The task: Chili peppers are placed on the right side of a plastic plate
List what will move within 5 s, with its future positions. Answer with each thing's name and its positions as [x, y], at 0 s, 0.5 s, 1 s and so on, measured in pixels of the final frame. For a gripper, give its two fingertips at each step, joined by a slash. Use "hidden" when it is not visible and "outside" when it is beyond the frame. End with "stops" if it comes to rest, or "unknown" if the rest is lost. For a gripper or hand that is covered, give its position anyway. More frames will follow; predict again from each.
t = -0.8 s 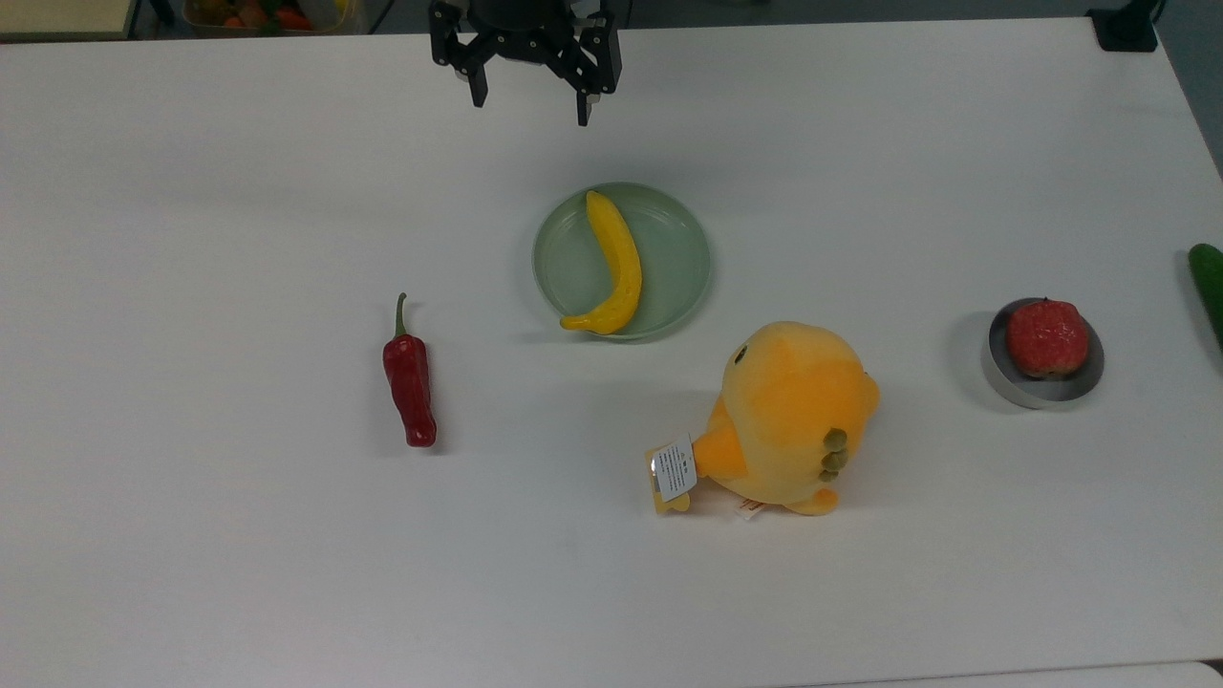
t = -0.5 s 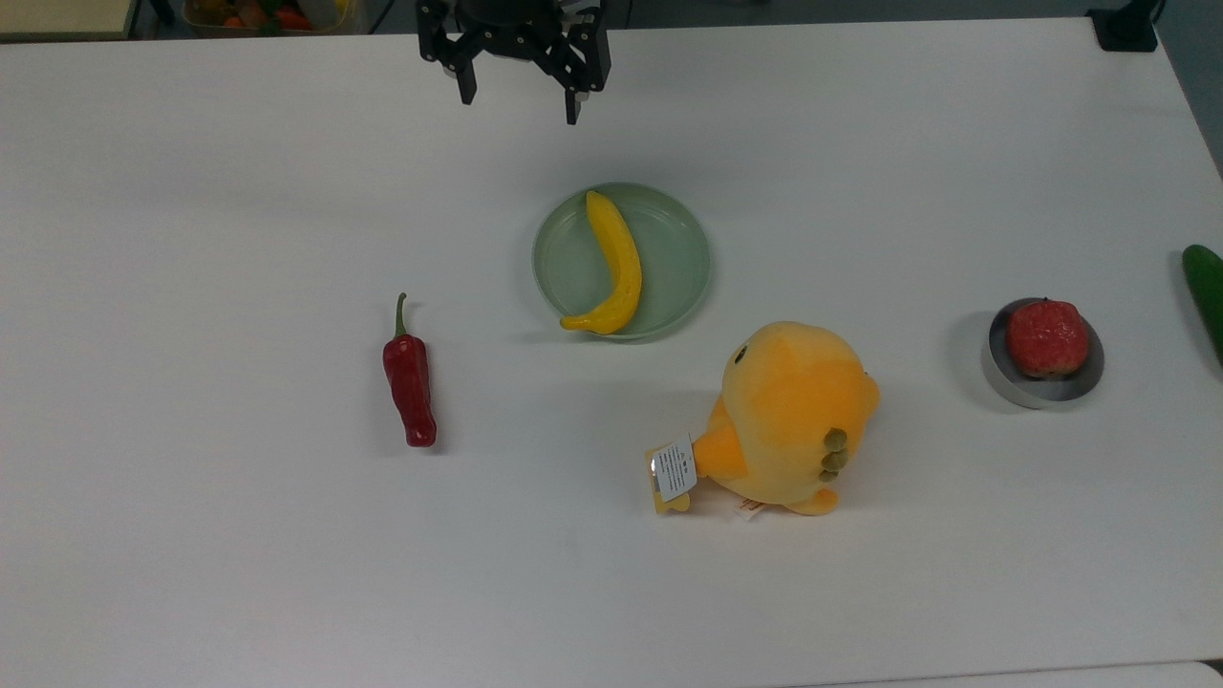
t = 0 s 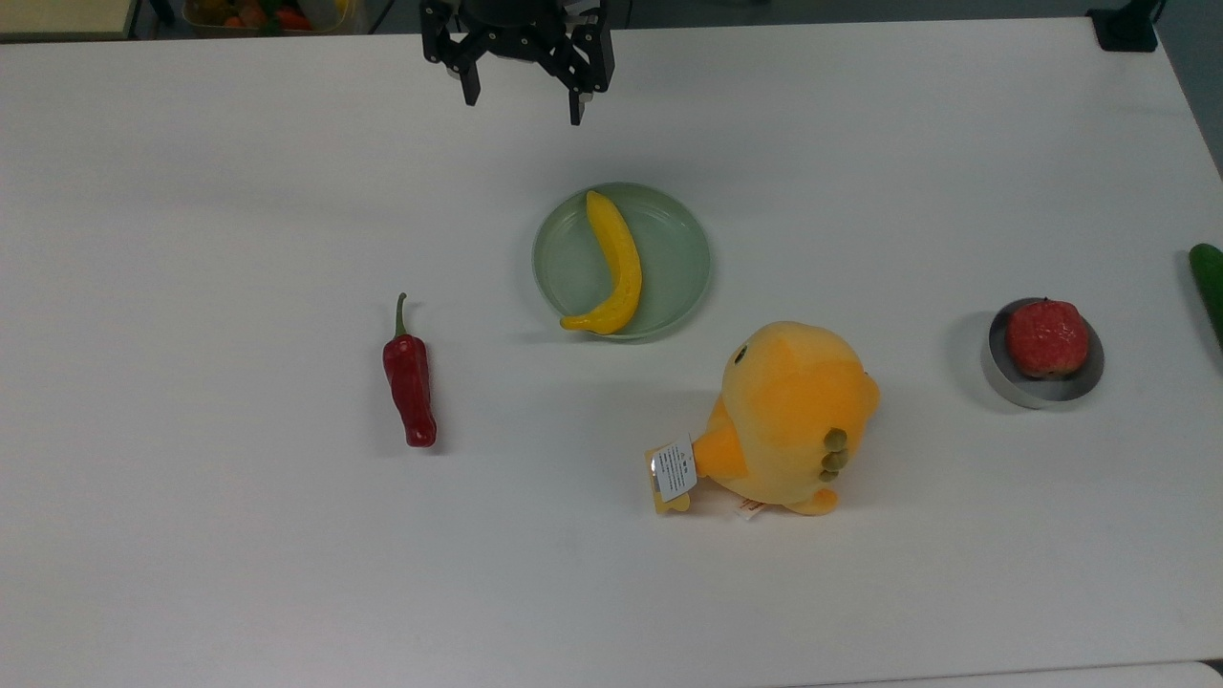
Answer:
red chili pepper: [409, 380] [409, 380] [409, 380] [409, 380] [409, 380] [409, 380] [409, 380] [409, 380] [407, 382] [425, 352] [457, 300]
gripper: [476, 100]/[570, 116] [478, 103]/[572, 119] [478, 103]/[572, 120] [474, 117]/[569, 130] [384, 210]/[480, 217] [371, 302]/[461, 307] [344, 331]/[434, 335] [361, 370]/[447, 371] [390, 388]/[434, 388] [385, 375]/[424, 376] [441, 309]/[477, 307]

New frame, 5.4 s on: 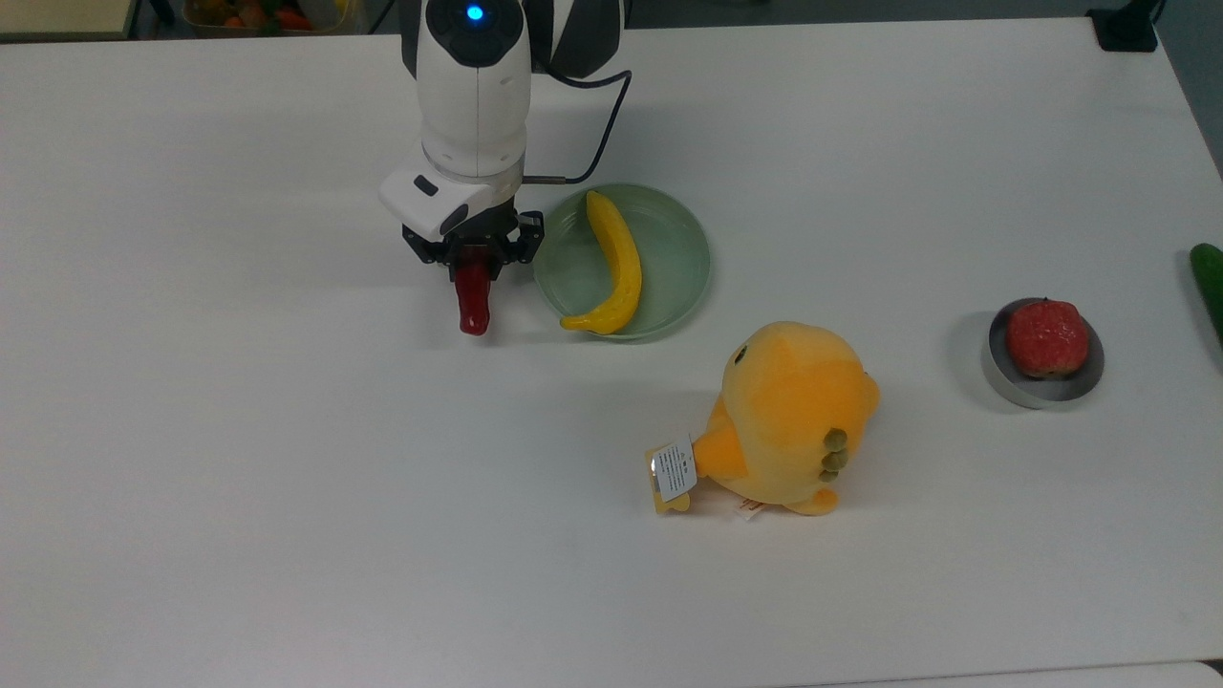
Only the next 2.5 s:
gripper: [457, 276]/[493, 275] [440, 266]/[518, 265] [445, 249]/[526, 249] [455, 203]/[542, 205] [491, 108]/[585, 108] [519, 77]/[615, 77]

